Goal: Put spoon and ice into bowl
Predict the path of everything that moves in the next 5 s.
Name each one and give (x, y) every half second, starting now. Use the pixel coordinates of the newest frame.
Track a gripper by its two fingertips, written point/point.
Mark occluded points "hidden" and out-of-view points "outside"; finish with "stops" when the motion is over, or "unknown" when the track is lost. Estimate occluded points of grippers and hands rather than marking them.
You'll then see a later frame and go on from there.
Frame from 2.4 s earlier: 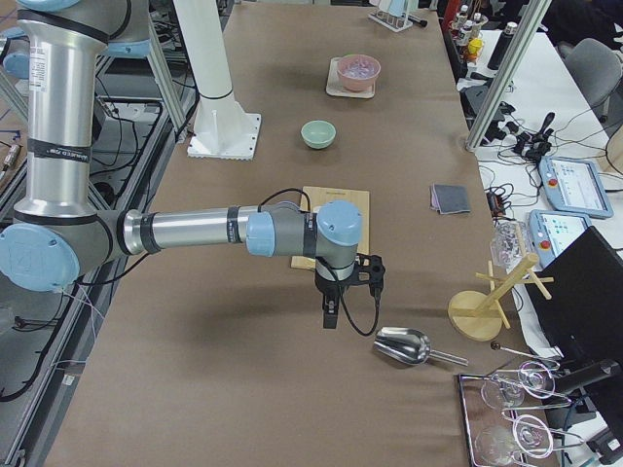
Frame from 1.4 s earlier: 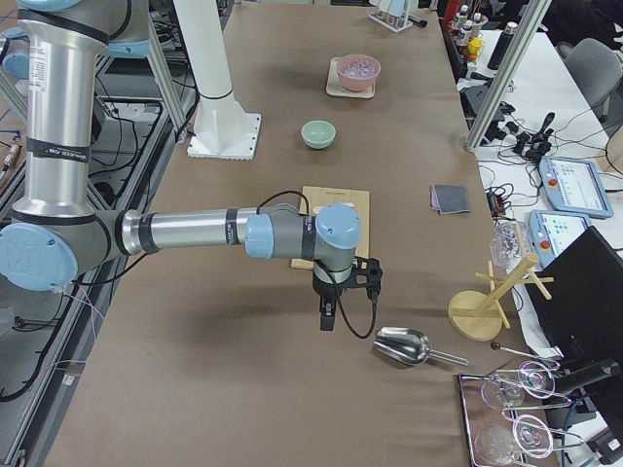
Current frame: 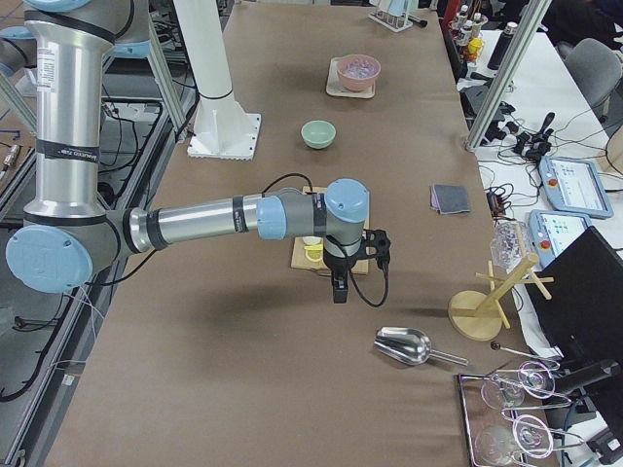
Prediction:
robot's left gripper: outside/(357, 1) outside/(365, 2) (374, 11)/(365, 18) (372, 33)/(363, 39) (362, 52)/(355, 58) (359, 63)/(352, 71) (357, 66)/(350, 74) (355, 67)/(348, 76) stops
robot's right gripper: (335, 267)/(338, 299) (347, 247)/(352, 277) (349, 243)/(357, 273) (352, 235)/(360, 265) (351, 235)/(357, 266) (349, 237)/(355, 267) (348, 238)/(353, 269) (347, 239)/(352, 270) stops

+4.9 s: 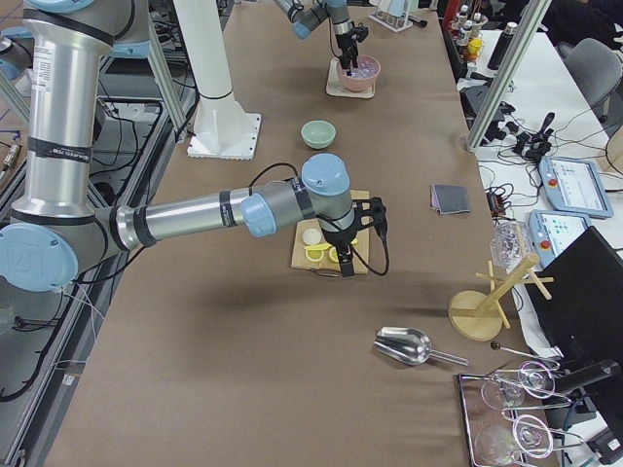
robot's left gripper: (354, 71)/(348, 78) (354, 72)/(349, 78) (354, 72)/(349, 78) (353, 74)/(350, 77) (353, 72)/(348, 77) (355, 71)/(350, 76) (363, 70)/(359, 75) stops

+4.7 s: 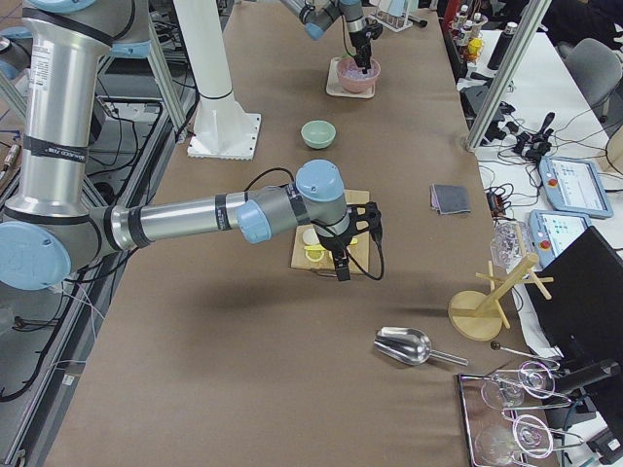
clear ice cube: (363, 72) (363, 72) (362, 70) (361, 68) (359, 69) (341, 91) (323, 113) (317, 128) (317, 139) hidden hidden
robot's left gripper: (367, 72)/(364, 76) (366, 72)/(362, 76) (364, 73)/(363, 75) (362, 70)/(360, 72) (360, 71)/(359, 72) (343, 96)/(342, 97) (320, 120)/(319, 121) (316, 125)/(313, 127) (330, 105)/(324, 108) (368, 52)/(361, 56) outside/(372, 8)
robot's right gripper: (341, 246)/(346, 277) (340, 247)/(345, 277) (339, 247)/(345, 277) (339, 247)/(345, 277) (339, 247)/(344, 278) (339, 247)/(344, 278) (339, 247)/(344, 278) (339, 247)/(344, 278) (342, 242)/(346, 272) (345, 223)/(348, 251) (351, 201)/(352, 224)

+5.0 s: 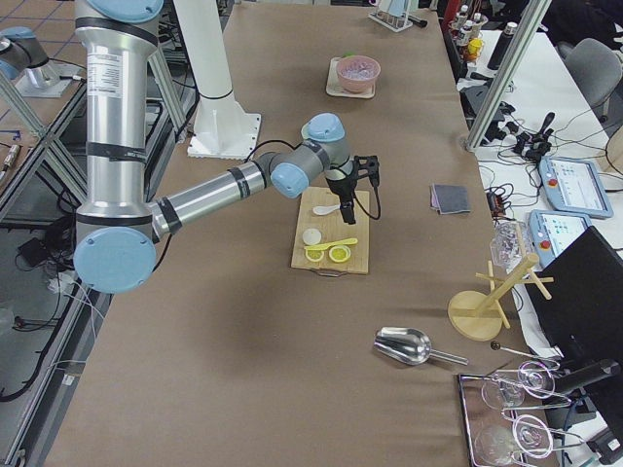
white spoon: (331, 208) (331, 208) (331, 208) (331, 208) (331, 208) (331, 206) (332, 194) (333, 169) (332, 148) (322, 138) (321, 139)
robot's left gripper: outside/(372, 8) outside outside stops
robot's right gripper: (351, 200)/(352, 224) (346, 187)/(349, 206) (340, 186)/(346, 202) (341, 194)/(348, 208) (344, 201)/(347, 211) (344, 206)/(345, 210) (347, 195)/(348, 199) (349, 172)/(346, 176) (335, 149)/(331, 151) (324, 138)/(321, 140) (327, 132)/(322, 136)

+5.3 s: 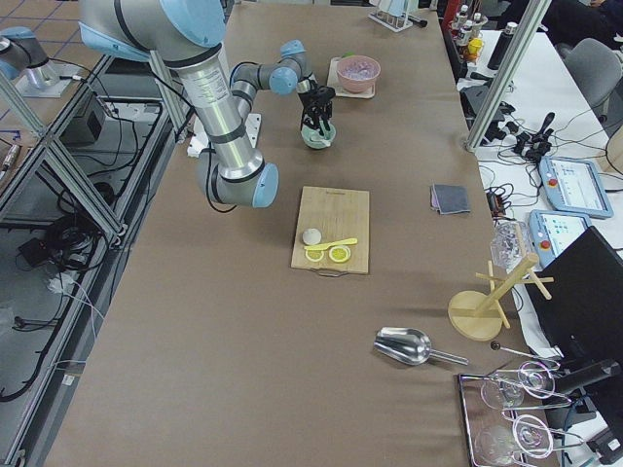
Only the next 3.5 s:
robot's right gripper: (331, 129)/(323, 136) (345, 121)/(333, 136) (364, 144)/(359, 159) (369, 191)/(373, 211) (343, 250)/(351, 279) (314, 279)/(318, 311) (310, 285)/(313, 318) (309, 285)/(312, 318)

